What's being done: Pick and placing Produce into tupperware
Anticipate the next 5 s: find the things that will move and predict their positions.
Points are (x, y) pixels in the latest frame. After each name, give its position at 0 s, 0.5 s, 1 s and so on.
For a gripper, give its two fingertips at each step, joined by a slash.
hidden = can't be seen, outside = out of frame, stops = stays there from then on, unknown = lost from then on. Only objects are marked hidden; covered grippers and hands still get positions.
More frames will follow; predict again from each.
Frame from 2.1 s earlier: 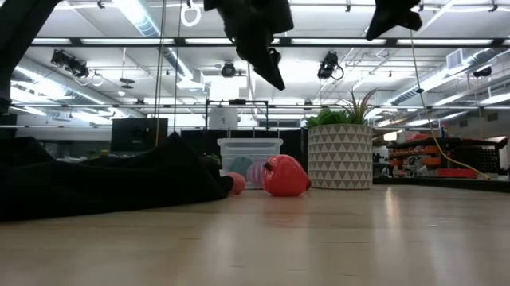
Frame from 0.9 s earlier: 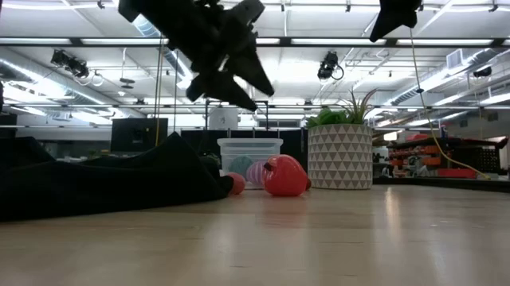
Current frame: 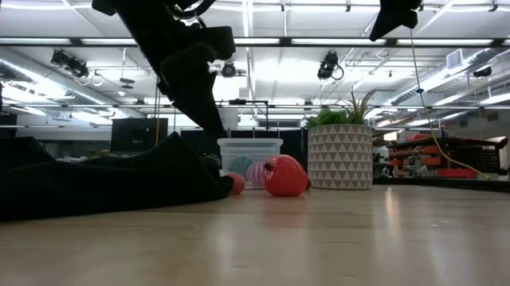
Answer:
small pink toy peach: (233, 184) (233, 184) (233, 184) (233, 184) (233, 184) (233, 184) (233, 184) (235, 184) (236, 184) (239, 182) (247, 167)
robot's left gripper: (216, 134)/(221, 134) (215, 145)/(221, 147) (223, 154)/(230, 156) (234, 152)/(246, 150) (228, 172)/(242, 171) (227, 179)/(241, 182) (227, 183)/(241, 185) (229, 183)/(239, 185) (230, 183)/(238, 185) (234, 181)/(241, 182) (246, 168)/(254, 169)

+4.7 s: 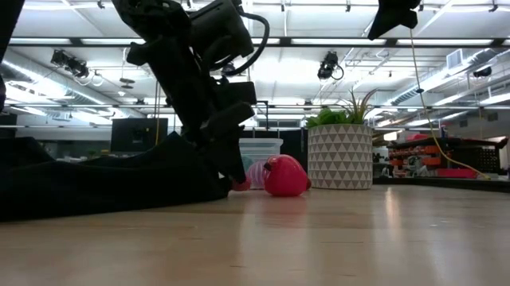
small pink toy peach: (241, 180) (251, 157) (262, 134) (266, 112) (244, 121) (236, 130) (239, 130) (241, 137) (242, 147) stops
robot's left gripper: (235, 180)/(242, 181) (249, 157)/(255, 158) (258, 132)/(264, 133) (263, 111)/(270, 112) (241, 122)/(247, 120) (234, 129)/(238, 127) (235, 131)/(237, 129) (237, 138)/(238, 137) (243, 149)/(243, 148) stops

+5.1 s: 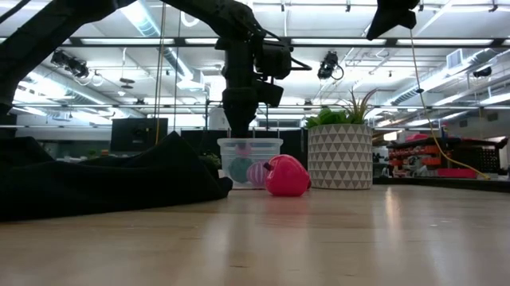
small pink toy peach: (243, 149) (238, 154) (236, 174) stops
robot's left gripper: (242, 149)/(242, 149) (238, 150)/(237, 149) (234, 156)/(232, 155) (245, 139)/(244, 139) (295, 67)/(296, 61) (292, 108)/(293, 104) (285, 126)/(300, 113) (284, 140)/(299, 131) (283, 141)/(297, 131) (286, 159)/(300, 156) (284, 174)/(298, 170)

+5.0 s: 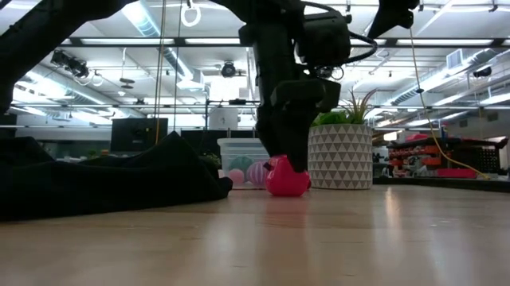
red toy apple: (287, 176) (287, 176) (287, 176) (287, 176) (281, 170) (297, 91) (264, 99) (248, 110) (250, 130) (251, 135) (251, 135)
robot's left gripper: (284, 174)/(298, 170) (287, 177)/(298, 174) (283, 185)/(294, 185) (284, 185)/(293, 185) (277, 179)/(284, 178) (295, 103)/(306, 92) (257, 107)/(276, 100) (244, 119)/(258, 115) (248, 137)/(258, 137) (248, 141)/(256, 142) (247, 141)/(256, 142)
robot's right gripper: (369, 39)/(369, 40) (369, 39)/(369, 40) (369, 39)/(369, 39) (369, 39)/(369, 39) (373, 41)/(373, 41) (393, 33)/(394, 34) (399, 26)/(399, 27) stops

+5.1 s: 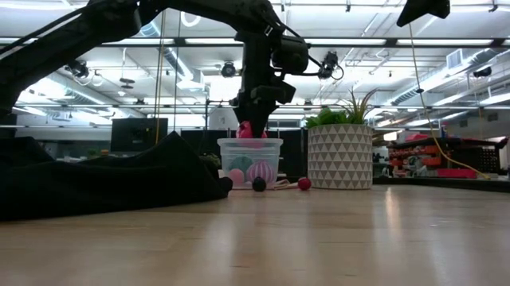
red toy apple: (251, 135) (248, 141) (245, 150) (242, 159) stops
robot's left gripper: (247, 141)/(256, 142) (245, 148)/(253, 150) (246, 148)/(254, 150) (240, 147)/(248, 149) (237, 145)/(247, 147) (253, 98)/(270, 94) (312, 34)/(340, 13) outside outside outside outside
robot's right gripper: (398, 26)/(398, 27) (398, 26)/(398, 27) (398, 26)/(398, 27) (398, 26)/(398, 27) (398, 26)/(398, 27) (398, 26)/(398, 27) (398, 26)/(398, 27) (399, 26)/(399, 27) (399, 26)/(399, 27) (409, 31)/(409, 31) (416, 28)/(416, 29)

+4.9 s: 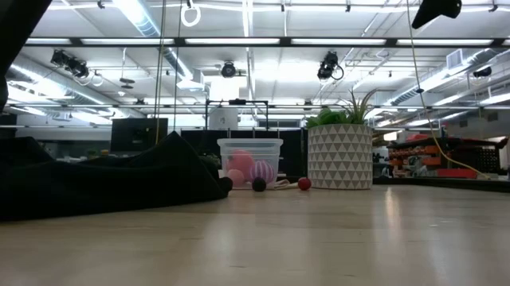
robot's left gripper: outside outside (199, 39)/(214, 8) (193, 93)/(212, 67) (189, 86)/(207, 73) (185, 89)/(202, 77) (179, 92)/(194, 84) (180, 89)/(196, 84) stops
robot's right gripper: (414, 28)/(414, 29) (416, 27)/(416, 28) (389, 22)/(389, 23) (369, 48)/(370, 48) (353, 51)/(354, 52) (394, 14)/(393, 17) (327, 109)/(327, 110) (310, 115)/(302, 116) (308, 160)/(301, 145) (309, 171)/(302, 161) (306, 172)/(300, 163)

